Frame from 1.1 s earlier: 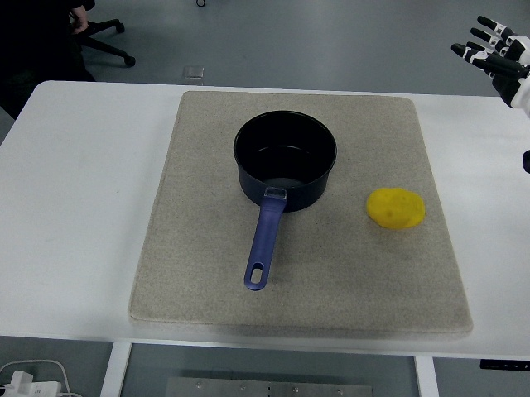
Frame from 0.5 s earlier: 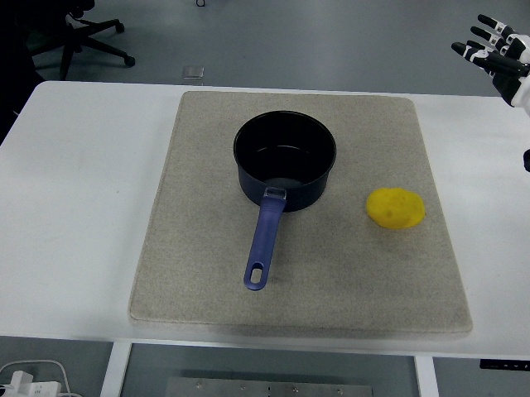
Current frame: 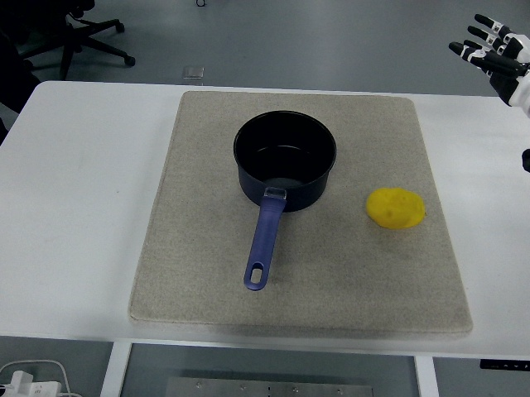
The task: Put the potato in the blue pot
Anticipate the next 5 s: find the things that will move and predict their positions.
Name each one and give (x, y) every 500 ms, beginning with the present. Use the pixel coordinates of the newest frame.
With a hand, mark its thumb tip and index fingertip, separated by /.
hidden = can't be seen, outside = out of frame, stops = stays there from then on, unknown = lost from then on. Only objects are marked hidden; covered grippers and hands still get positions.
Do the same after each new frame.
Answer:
yellow potato: (395, 208) (395, 208) (395, 208) (395, 208) (395, 208) (395, 208) (395, 208) (398, 212) (399, 212) (417, 174) (433, 119)
five-fingered robot hand: (450, 45)/(475, 17) (437, 67)/(454, 28) (423, 111)/(426, 55) (433, 175)/(414, 116) (429, 211)/(400, 156) (414, 225)/(382, 174) (406, 231)/(375, 183) (403, 235)/(379, 196) (404, 234)/(382, 195) (421, 197)/(400, 157) (436, 144)/(415, 100)

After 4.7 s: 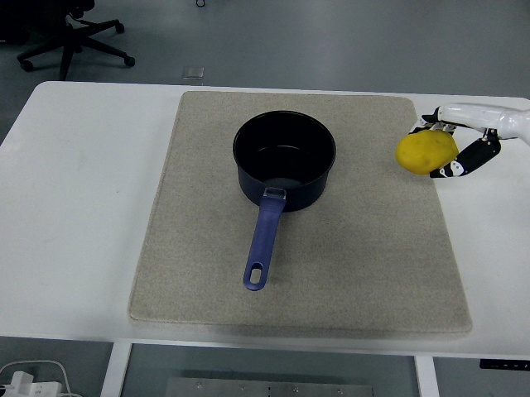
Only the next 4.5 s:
yellow potato: (426, 151) (436, 98) (357, 95) (311, 113) (274, 128) (273, 132) (261, 154) stops
five-fingered robot hand: (431, 175)/(409, 134) (438, 124)/(417, 79) (362, 121)/(336, 77) (319, 135)/(291, 96) (285, 147)/(256, 111) (288, 148)/(255, 110) (292, 146)/(251, 100) (306, 97)/(285, 37) (360, 67)/(368, 16) (403, 53)/(427, 17)

